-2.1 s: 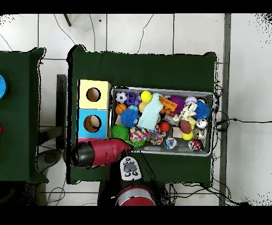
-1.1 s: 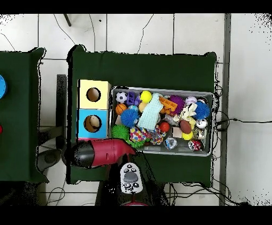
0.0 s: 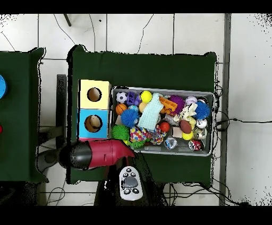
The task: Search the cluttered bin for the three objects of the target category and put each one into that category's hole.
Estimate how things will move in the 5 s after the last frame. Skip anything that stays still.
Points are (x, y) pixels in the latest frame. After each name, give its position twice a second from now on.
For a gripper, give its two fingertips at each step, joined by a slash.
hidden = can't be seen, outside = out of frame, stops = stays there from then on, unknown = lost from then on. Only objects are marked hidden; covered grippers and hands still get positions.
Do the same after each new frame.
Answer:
gripper: (89, 151)/(97, 148) (89, 151)/(97, 148) (89, 151)/(97, 148) (92, 148)/(95, 147) (96, 145)/(96, 145) (104, 142)/(104, 142) (122, 132)/(122, 132) (138, 124)/(138, 124) (145, 118)/(145, 118) (141, 113)/(149, 112) (143, 114)/(151, 112)

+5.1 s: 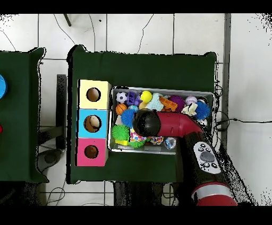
light blue knitted cloth: (150, 112) (150, 112) (150, 112) (150, 112) (151, 112) (162, 111) (166, 111) stops
gripper: (143, 114)/(151, 113) (141, 114)/(149, 112) (142, 115)/(149, 113) (147, 115)/(147, 115) (150, 116)/(150, 116) (168, 117)/(168, 117) (179, 120)/(179, 120) (179, 120)/(179, 120) (171, 117)/(179, 115) (159, 116)/(167, 114) (139, 114)/(147, 111)

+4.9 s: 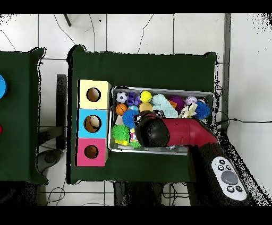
blue spiky ball: (131, 118) (131, 118) (131, 118) (132, 119) (134, 119) (136, 119) (137, 117) (138, 118) (151, 121) (165, 123) (165, 123)
polka dot cloth: (139, 133) hidden hidden hidden hidden hidden hidden hidden hidden (153, 136) (152, 136)
gripper: (142, 114)/(151, 112) (131, 114)/(140, 111) (121, 116)/(129, 113) (122, 122)/(129, 118) (128, 125)/(136, 122) (130, 122)/(138, 120) (135, 115)/(135, 115) (137, 118)/(137, 118) (156, 123)/(156, 123) (172, 124)/(172, 124) (166, 122)/(172, 120)

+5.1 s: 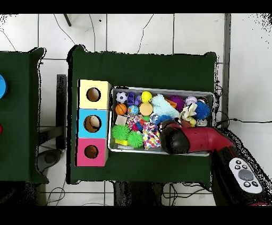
blue spiky ball: (164, 123) (160, 124) hidden hidden hidden hidden (158, 124) (158, 124) (159, 125) stops
gripper: (165, 121)/(172, 119) (161, 116)/(169, 113) (160, 110)/(168, 107) (145, 108)/(153, 104) (131, 110)/(138, 105) (125, 120)/(132, 116) (120, 132)/(128, 128) (117, 139)/(124, 135) (117, 141)/(124, 138) (122, 137)/(122, 137) (126, 137)/(126, 137)

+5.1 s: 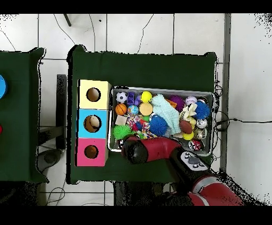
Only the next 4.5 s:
blue spiky ball: (158, 126) (159, 126) (160, 125) (161, 125) (161, 125) (163, 125) (166, 125) (169, 126) (168, 124) (166, 123)
polka dot cloth: (150, 135) (151, 135) (154, 135) hidden hidden hidden hidden hidden (163, 138) (161, 138)
green spiky ball: (123, 133) (129, 131) (138, 128) (145, 126) (145, 127) (148, 128) (152, 131) (157, 133) (155, 130) (151, 127)
gripper: (127, 137)/(127, 137) (135, 134)/(135, 134) (146, 131)/(146, 131) (151, 132)/(151, 132) (152, 132)/(152, 132) (155, 133)/(155, 133) (163, 134)/(163, 134) (167, 135)/(167, 135) (164, 131)/(164, 131) (158, 129)/(158, 129)

